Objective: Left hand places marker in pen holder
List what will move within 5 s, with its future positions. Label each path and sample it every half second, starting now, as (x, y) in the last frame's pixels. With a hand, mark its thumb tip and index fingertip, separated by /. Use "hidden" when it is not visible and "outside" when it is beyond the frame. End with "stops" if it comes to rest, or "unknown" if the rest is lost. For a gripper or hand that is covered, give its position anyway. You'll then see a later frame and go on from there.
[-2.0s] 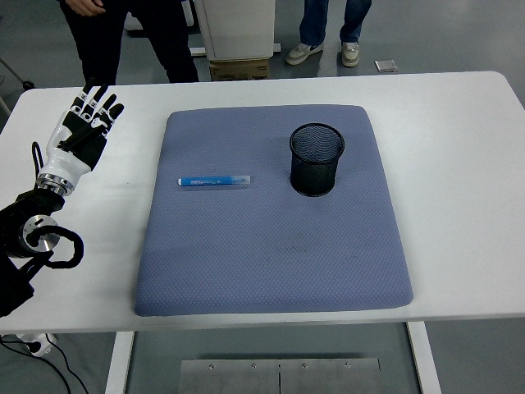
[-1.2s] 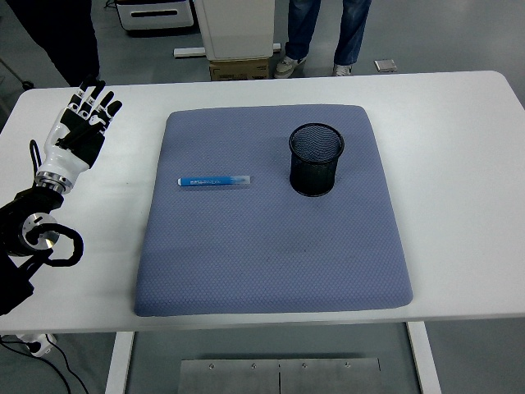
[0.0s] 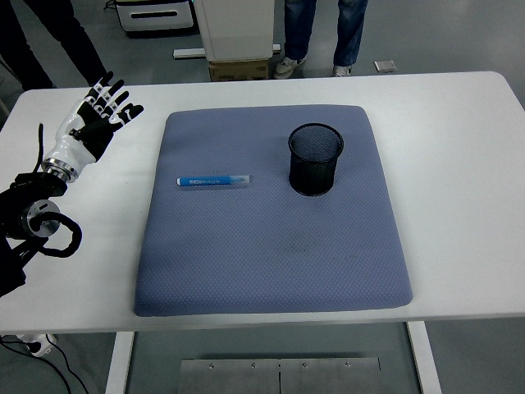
blue marker: (214, 181) (214, 181) (214, 181) (214, 181) (214, 181) (214, 181) (213, 181) (206, 183) stops
white and black robot left hand: (142, 108)/(112, 73) (187, 72)/(167, 11) (205, 161)/(223, 99) (196, 191)/(232, 135) (203, 202)/(247, 152) (207, 206)/(252, 161) (209, 209)/(252, 172) (216, 204)/(245, 187) (214, 194)/(242, 176) (211, 194)/(236, 180) (212, 195)/(232, 184)

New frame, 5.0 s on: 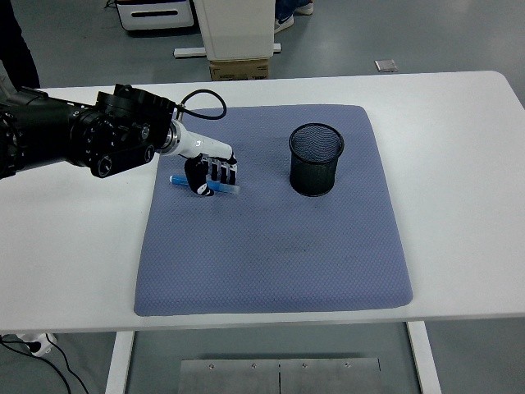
blue marker: (204, 185) (204, 185) (207, 185) (212, 172) (230, 140) (268, 118) (307, 116) (335, 126) (350, 127) (350, 114) (346, 115)
white and black robot left hand: (212, 195)/(232, 184) (212, 195)/(230, 186) (212, 194)/(227, 189) (218, 181)/(233, 176) (234, 150)/(249, 145) (267, 130)/(283, 125) (307, 127)/(323, 121) (338, 137)/(352, 128) (353, 136)/(368, 124) (354, 123)/(366, 106) (351, 122)/(363, 104)

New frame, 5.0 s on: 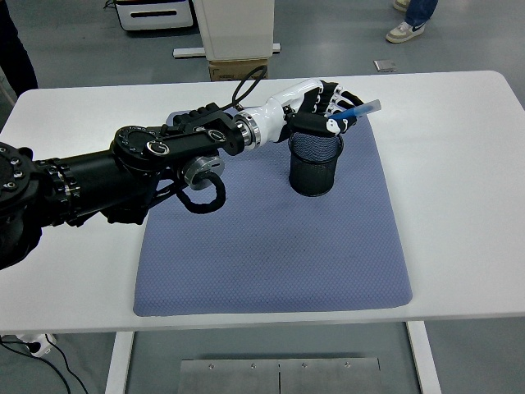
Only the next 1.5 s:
blue marker: (348, 113) (309, 160) (317, 164) (317, 164)
white and black robot left hand: (350, 122)/(363, 104) (359, 123)/(367, 91) (316, 81)/(302, 14) (224, 68)/(195, 22)

